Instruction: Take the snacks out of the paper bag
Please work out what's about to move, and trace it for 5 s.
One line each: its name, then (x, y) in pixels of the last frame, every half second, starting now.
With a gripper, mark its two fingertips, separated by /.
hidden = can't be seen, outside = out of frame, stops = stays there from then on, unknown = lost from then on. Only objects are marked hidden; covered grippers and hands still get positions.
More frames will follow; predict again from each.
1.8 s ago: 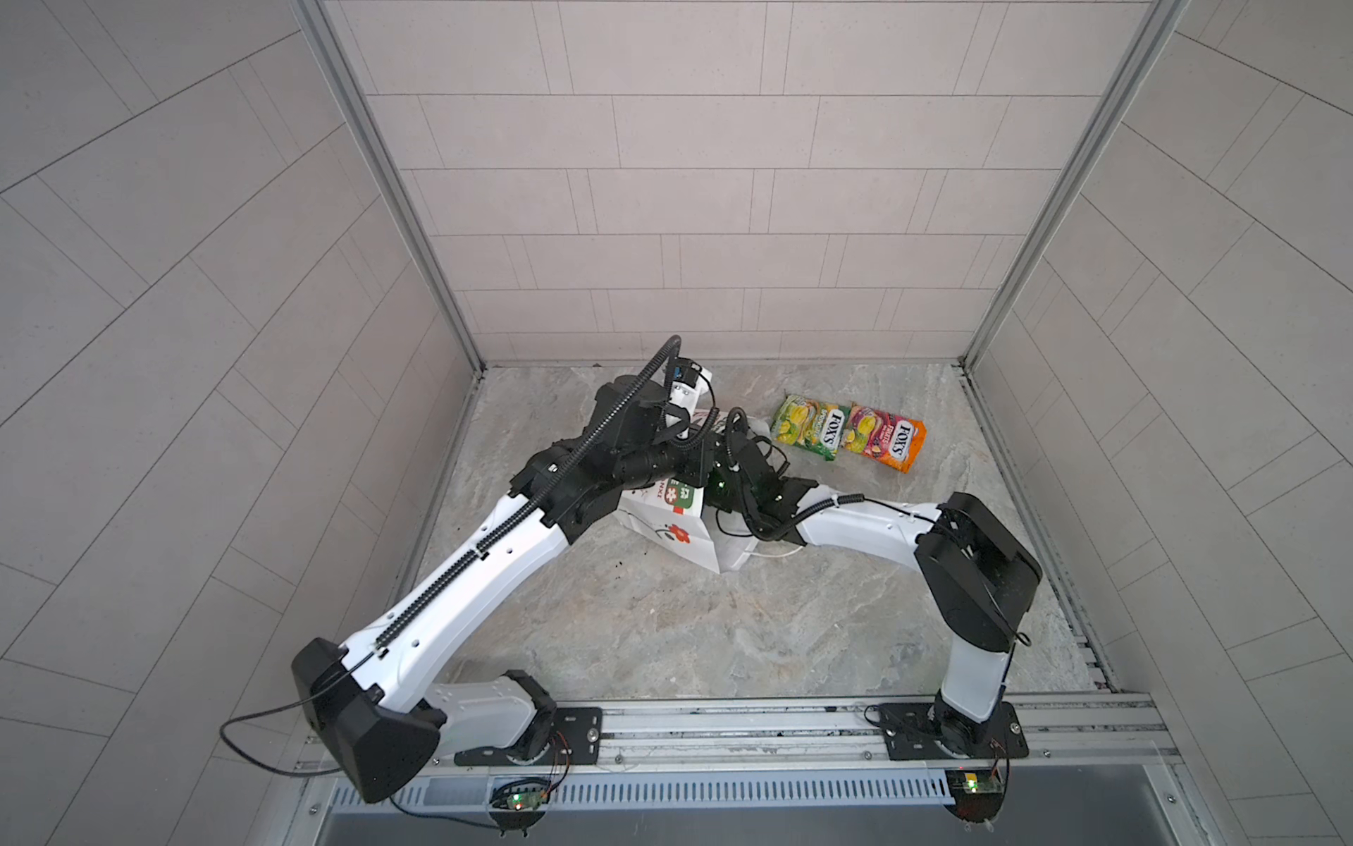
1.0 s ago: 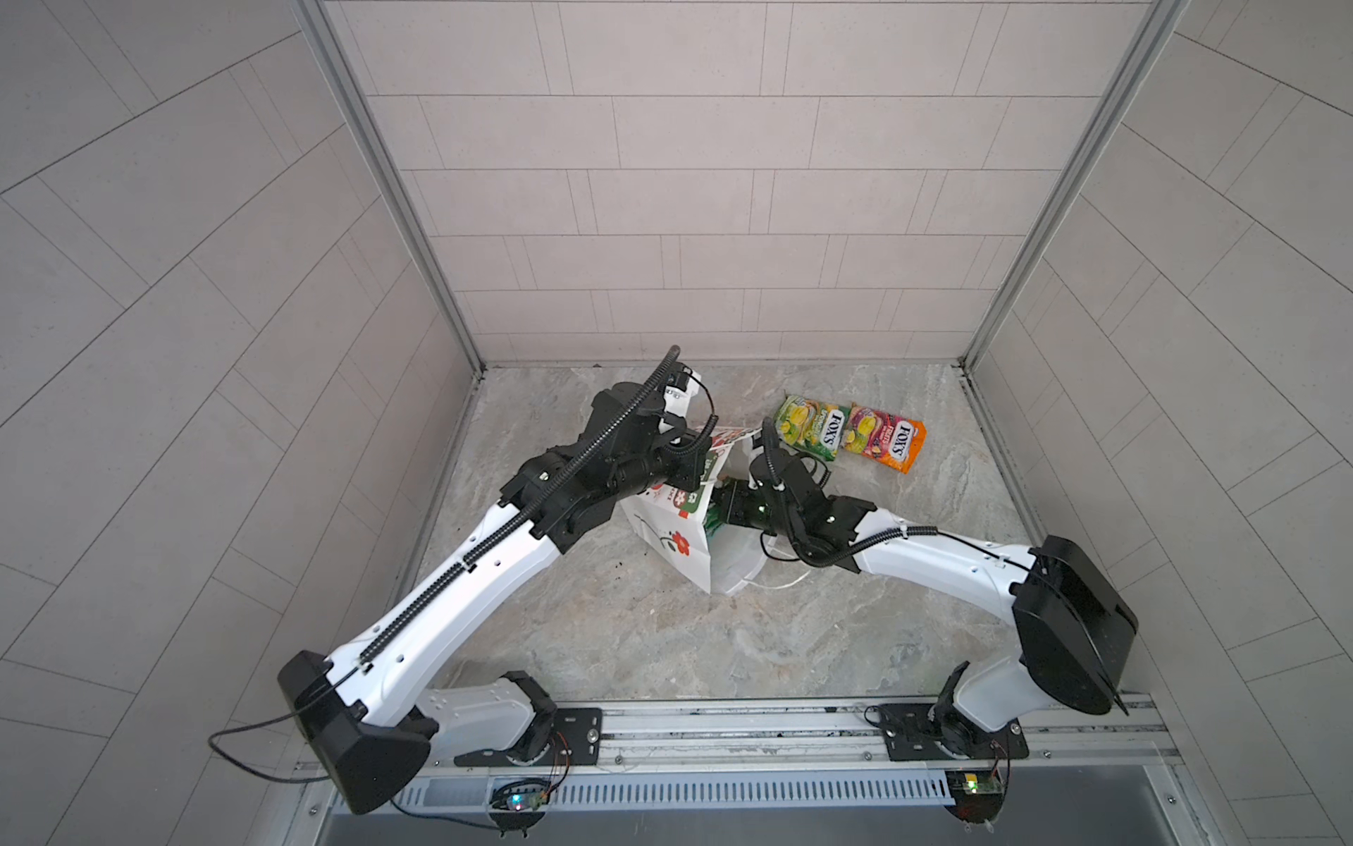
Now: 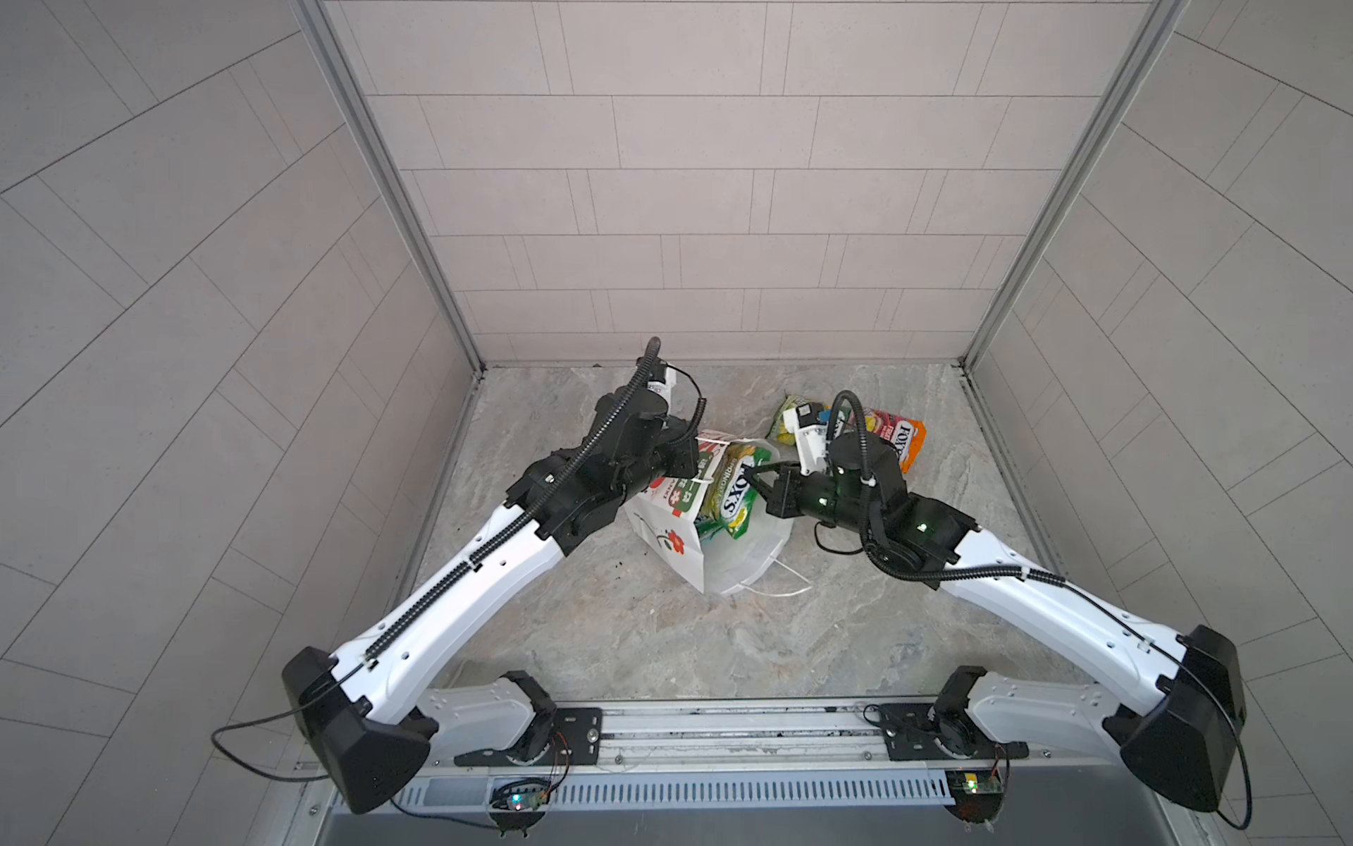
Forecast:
green-yellow candy packet: (731, 491) (763, 491) (829, 467) (873, 474) (828, 481) (799, 472) (804, 485) (807, 493) stops
right gripper: (744, 470)/(744, 476) (769, 470)/(769, 476) (837, 450)/(835, 457) (871, 463)/(869, 472) (823, 470)/(823, 477) (789, 459)/(789, 465) (808, 474)/(808, 480) (820, 479)/(820, 486) (831, 465)/(829, 480) (829, 480)/(831, 493) (778, 520)/(769, 535)

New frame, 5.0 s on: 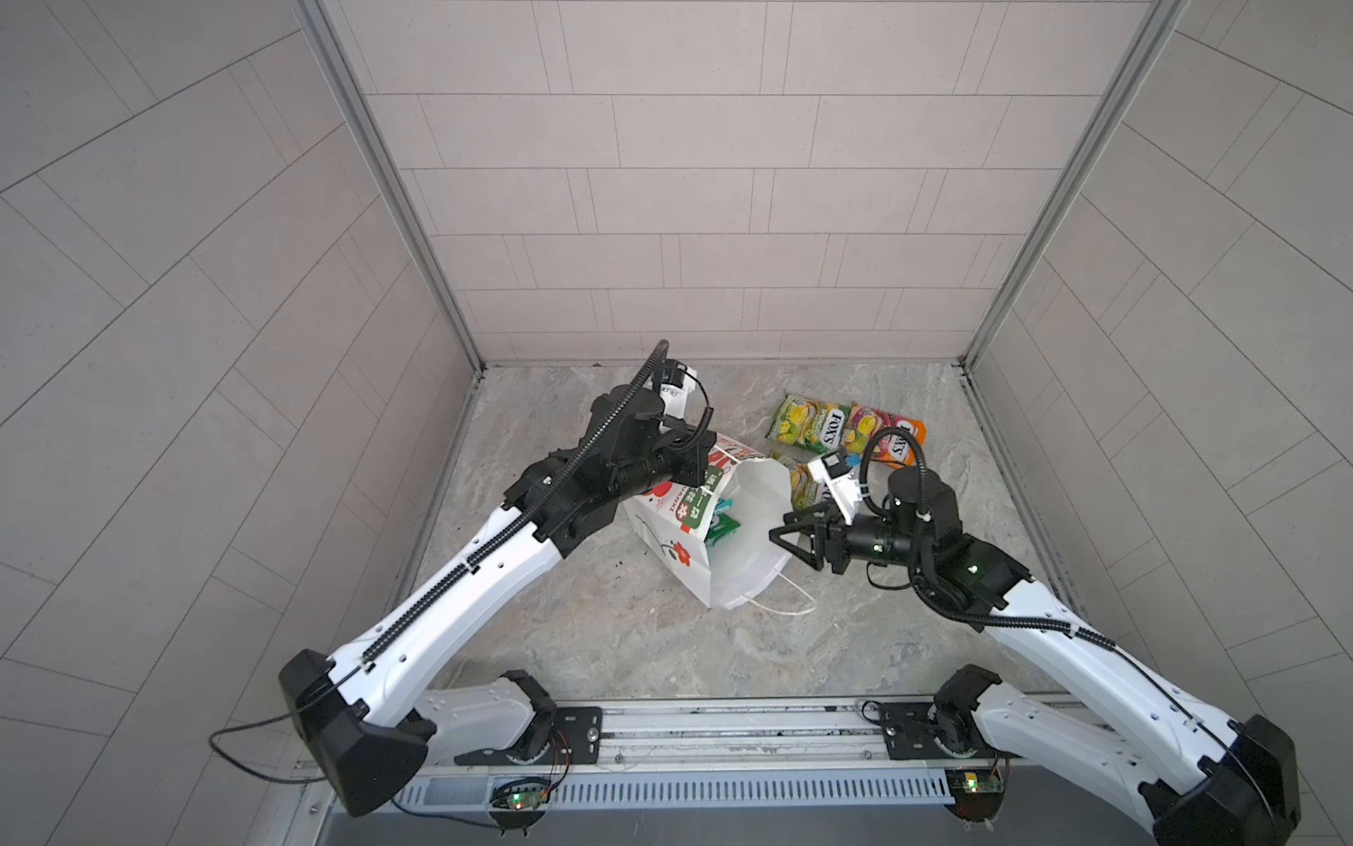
teal candy packet: (717, 514) (716, 513) (715, 512) hidden hidden hidden hidden hidden (723, 513) (735, 507) (744, 503)
right gripper: (778, 520)/(769, 535) (746, 519)/(741, 534) (715, 518)/(712, 533) (710, 509)/(708, 527) (702, 503)/(700, 521) (694, 502)/(693, 516) (689, 503)/(689, 512) (704, 507)/(704, 514) (731, 503)/(731, 510) (745, 494)/(745, 500) (751, 489)/(751, 495)

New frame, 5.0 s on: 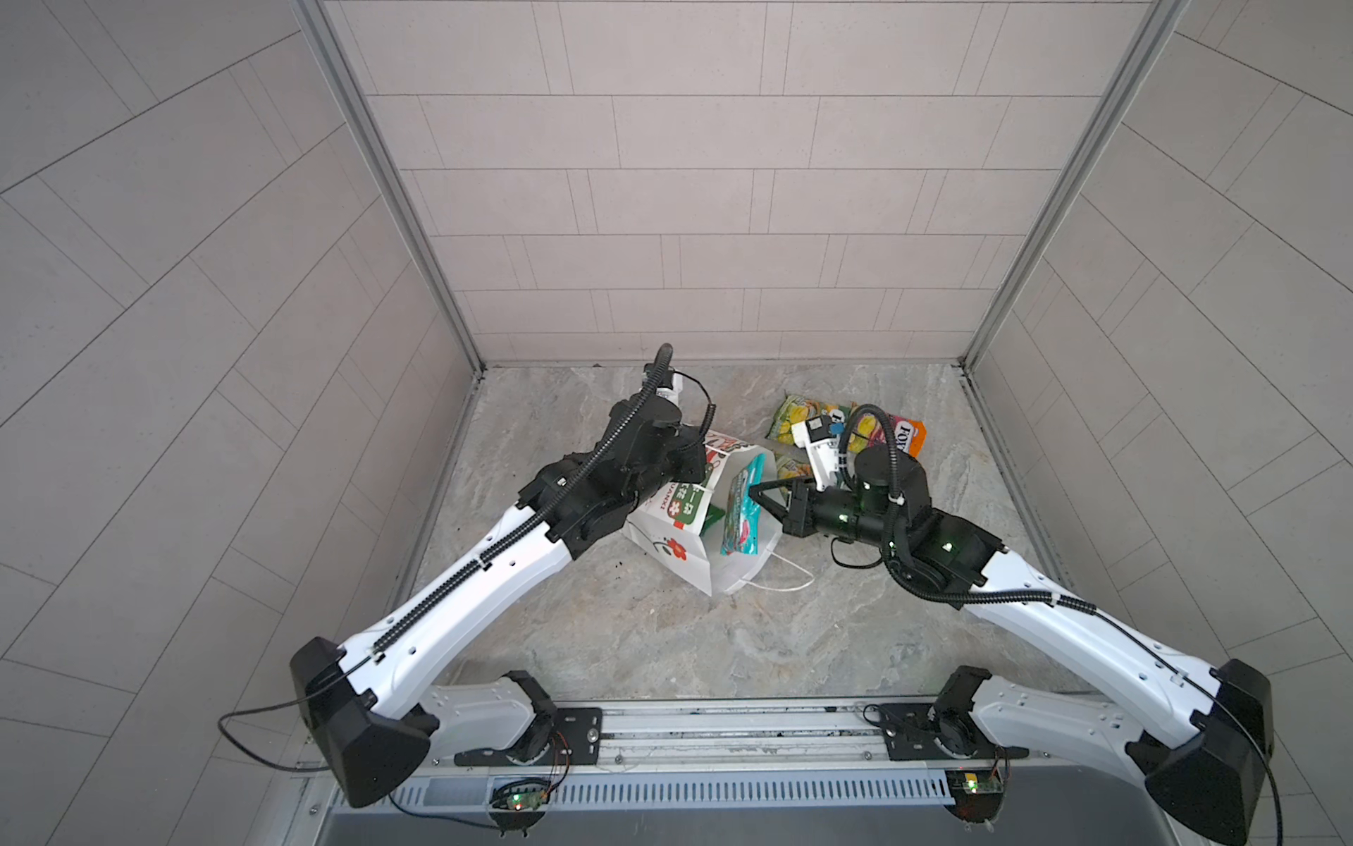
teal candy packet: (744, 503) (814, 467) (868, 452) (893, 480) (867, 496) (863, 503) (869, 510) (871, 514) stops
right gripper: (751, 489)/(751, 495) (819, 449)/(818, 456) (873, 432)/(872, 438) (899, 459)/(899, 466) (879, 475)/(879, 481) (877, 474)/(877, 480) (894, 480)/(892, 495) (894, 486)/(892, 503) (868, 484)/(866, 499) (841, 482)/(839, 495) (768, 524)/(756, 539)

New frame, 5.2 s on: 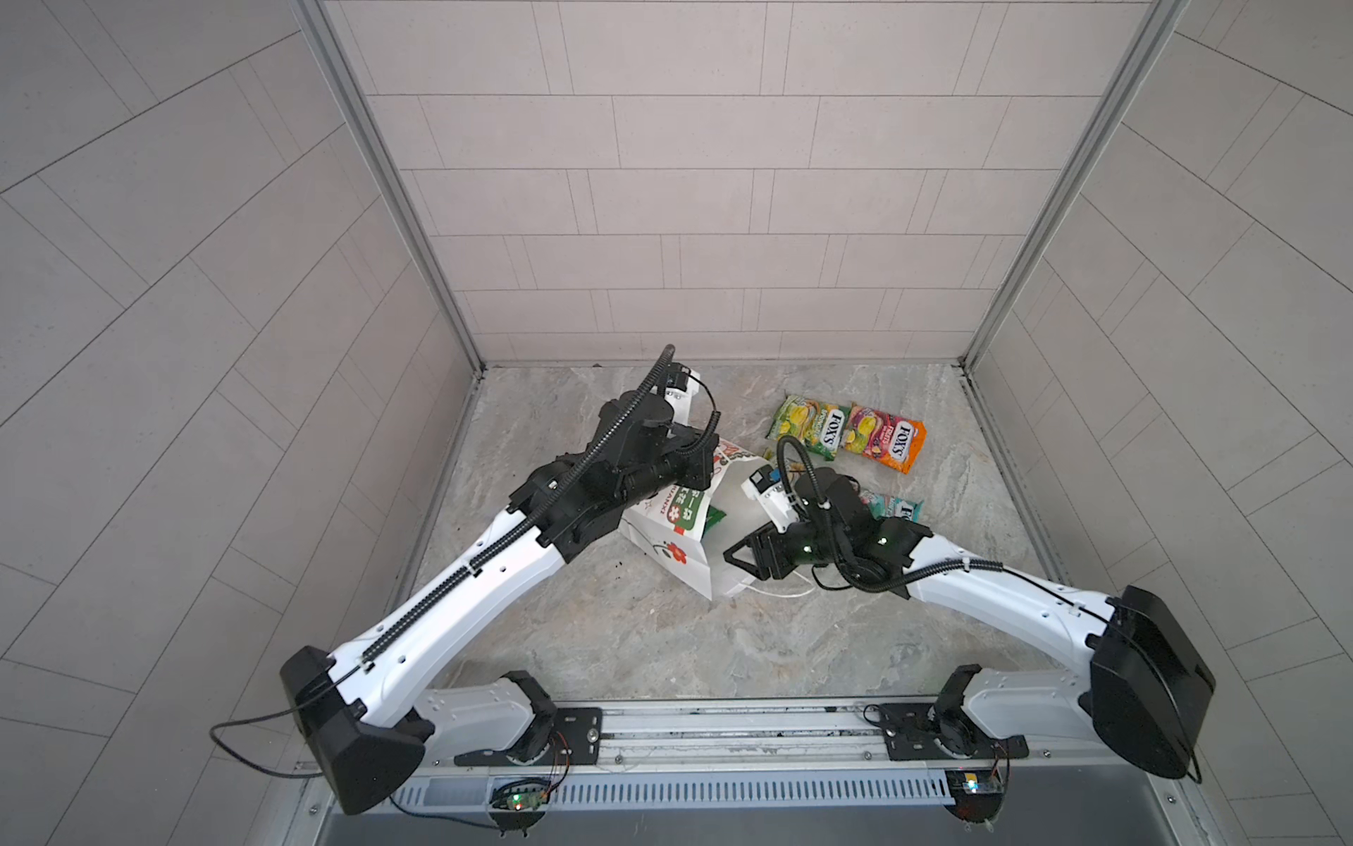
green-yellow candy packet: (702, 516) (697, 521) (696, 518) hidden hidden hidden hidden hidden hidden hidden (731, 498)
right gripper: (738, 541)/(723, 556) (710, 535)/(700, 551) (691, 516)/(689, 537) (686, 507)/(684, 528) (685, 504)/(683, 525) (683, 503)/(681, 523) (683, 502)/(682, 516) (683, 501)/(683, 509) (687, 495)/(687, 501) (717, 490)/(717, 496) (743, 476)/(743, 483)

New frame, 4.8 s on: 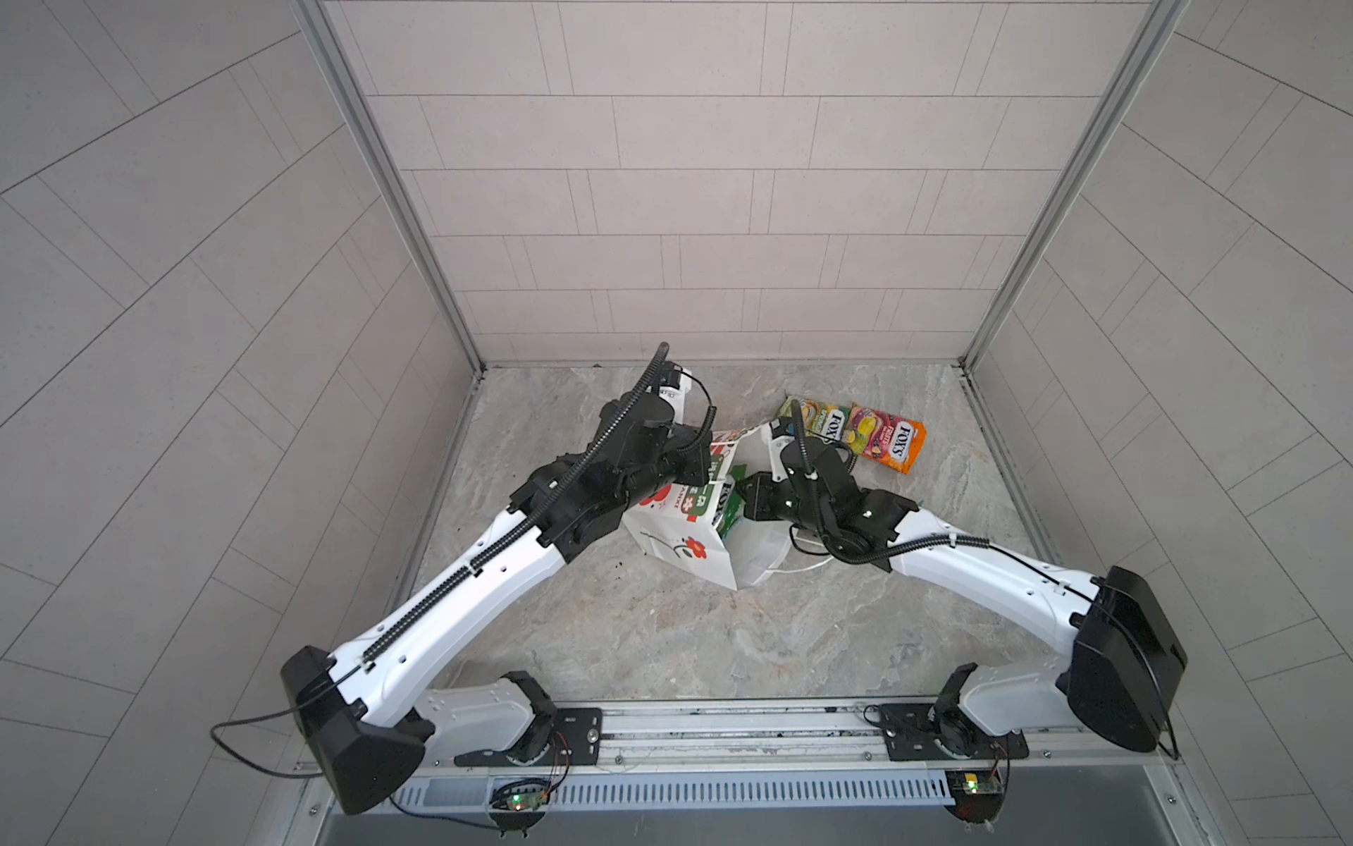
white printed paper bag: (706, 510) (715, 512) (710, 499) (693, 496) (678, 503) (672, 510) (670, 514) (670, 516) (671, 516) stops
green-yellow candy packet: (725, 503) (740, 491) (755, 486) (783, 446) (836, 427) (873, 478) (827, 536) (782, 566) (761, 583) (778, 582) (783, 571)
light blue candy packet: hidden (708, 529) (706, 518) (700, 508) hidden (663, 523) (661, 527) stops
left gripper: (693, 478)/(702, 474) (693, 478)/(702, 474) (689, 472)/(698, 467) (689, 467)/(698, 463) (683, 467)/(691, 462) (668, 467)/(676, 463) (663, 470)/(672, 466) (662, 471)/(671, 467) (663, 472)/(671, 467) (670, 472)/(679, 467) (680, 474)/(688, 470)
right gripper: (736, 486)/(736, 493) (755, 461)/(755, 467) (763, 459)/(763, 465) (791, 411)/(790, 417) (849, 391)/(847, 398) (881, 445)/(881, 452) (839, 503)/(839, 509) (800, 523)/(800, 529) (798, 557)/(798, 564) (822, 565)/(822, 573) (825, 550)/(824, 567)

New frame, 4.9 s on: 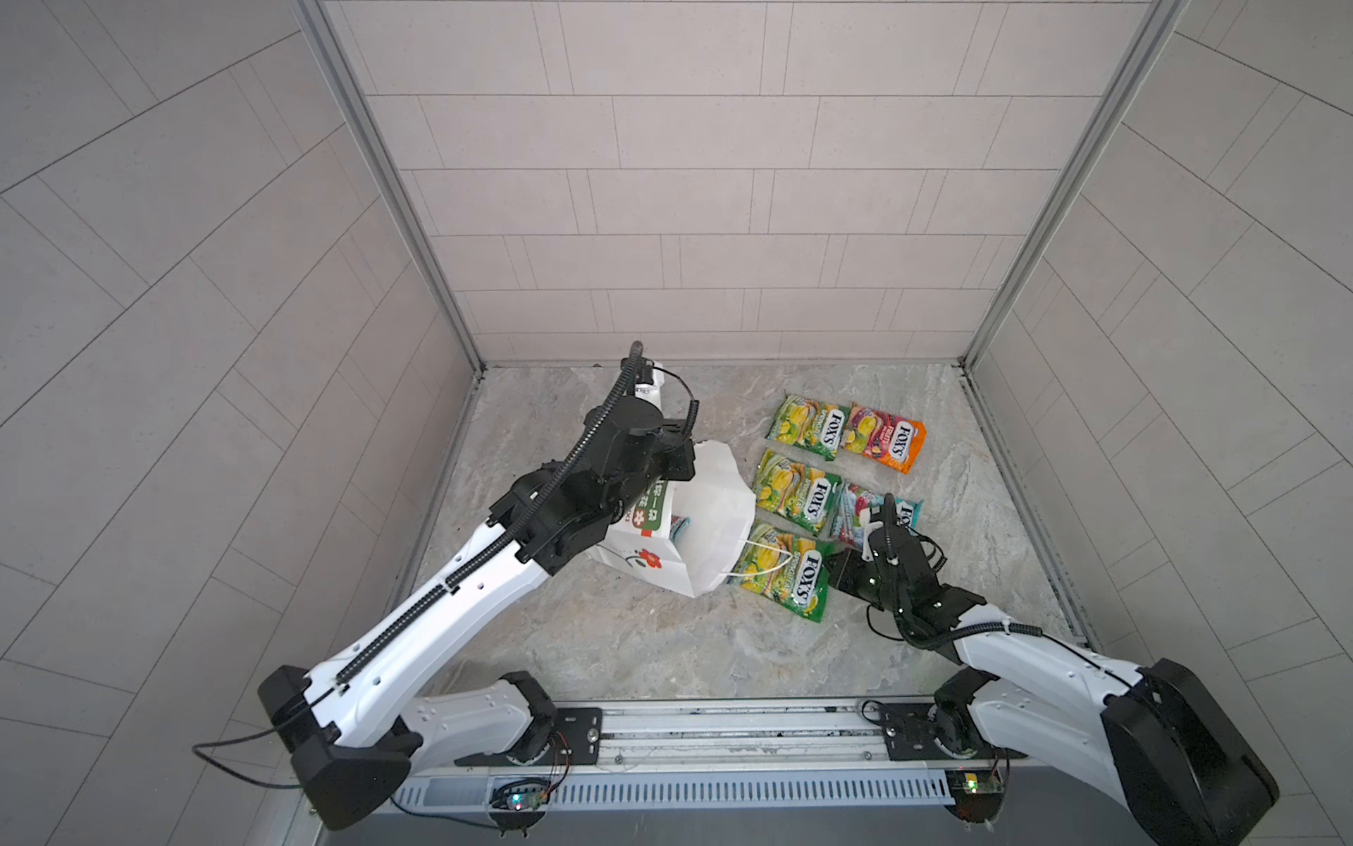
right gripper: (827, 554)/(825, 571) (814, 524)/(817, 539) (766, 522)/(765, 536) (710, 544)/(697, 557) (699, 547)/(695, 566) (689, 539)/(686, 558) (680, 531)/(678, 549) (676, 532)/(675, 545) (679, 533)/(679, 539) (689, 528)/(689, 535) (697, 521)/(697, 527)

